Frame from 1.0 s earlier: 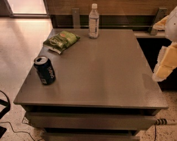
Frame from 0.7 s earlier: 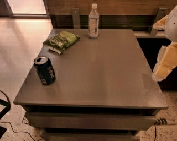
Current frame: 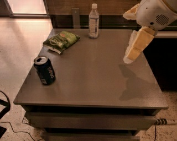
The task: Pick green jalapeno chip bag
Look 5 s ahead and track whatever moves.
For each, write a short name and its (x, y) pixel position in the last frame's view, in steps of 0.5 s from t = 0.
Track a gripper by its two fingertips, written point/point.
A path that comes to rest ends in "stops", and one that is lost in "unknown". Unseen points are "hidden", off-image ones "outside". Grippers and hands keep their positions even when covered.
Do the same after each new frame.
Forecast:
robot gripper: (127, 61)/(124, 16) (103, 57)/(99, 14) (85, 53)/(84, 10) (83, 52)/(83, 12) (84, 48)/(84, 12) (81, 44)/(83, 11) (76, 45)/(81, 16) (71, 48)/(77, 22) (68, 49)/(74, 24) (62, 50)/(69, 27) (61, 48)/(65, 31)

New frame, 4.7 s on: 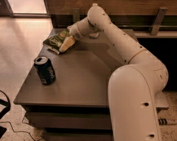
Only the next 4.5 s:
green jalapeno chip bag: (60, 41) (58, 41) (56, 41) stops
robot gripper: (61, 50)/(67, 28) (61, 48)/(64, 32) (60, 46)/(62, 34) (60, 45)/(61, 35) stops

